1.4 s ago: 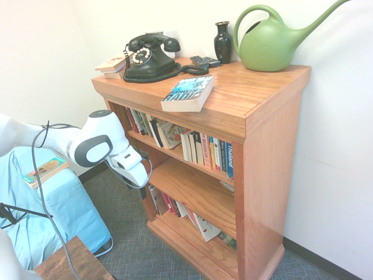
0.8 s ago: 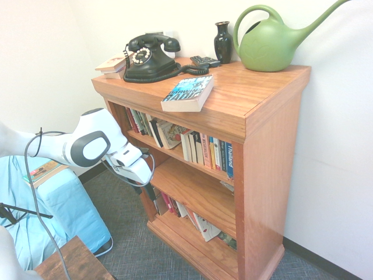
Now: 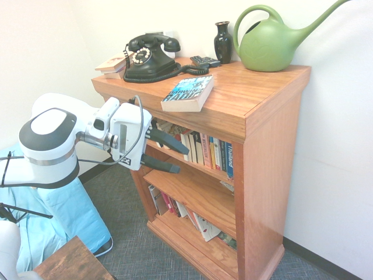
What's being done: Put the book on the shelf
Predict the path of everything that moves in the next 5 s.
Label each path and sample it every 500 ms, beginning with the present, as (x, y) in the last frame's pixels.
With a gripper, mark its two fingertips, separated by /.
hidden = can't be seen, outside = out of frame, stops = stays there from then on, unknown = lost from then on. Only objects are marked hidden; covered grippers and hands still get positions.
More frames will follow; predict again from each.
blue paperback book: (188, 93) (188, 93) (188, 93) (189, 93) (188, 93) (187, 92) (146, 101) (119, 140) (133, 152) (147, 149) (157, 142)
gripper: (187, 142)/(180, 161) (190, 98)/(188, 123) (194, 88)/(193, 114) (197, 88)/(196, 114) (197, 98)/(197, 111) (194, 101)/(194, 107) (154, 114)/(153, 118) (110, 175)/(108, 175) (128, 173)/(126, 172) (150, 174)/(147, 173) (159, 161)/(156, 160)

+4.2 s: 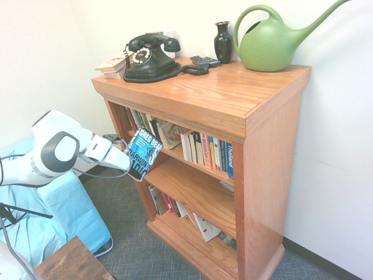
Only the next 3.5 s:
blue paperback book: (142, 153) (151, 146) (161, 139) (165, 138) (168, 138) (171, 138) stops
gripper: (139, 175)/(136, 175) (156, 170)/(153, 169) (161, 155)/(158, 154) (166, 152)/(163, 152) (166, 150)/(164, 150) (172, 152)/(169, 152) stops

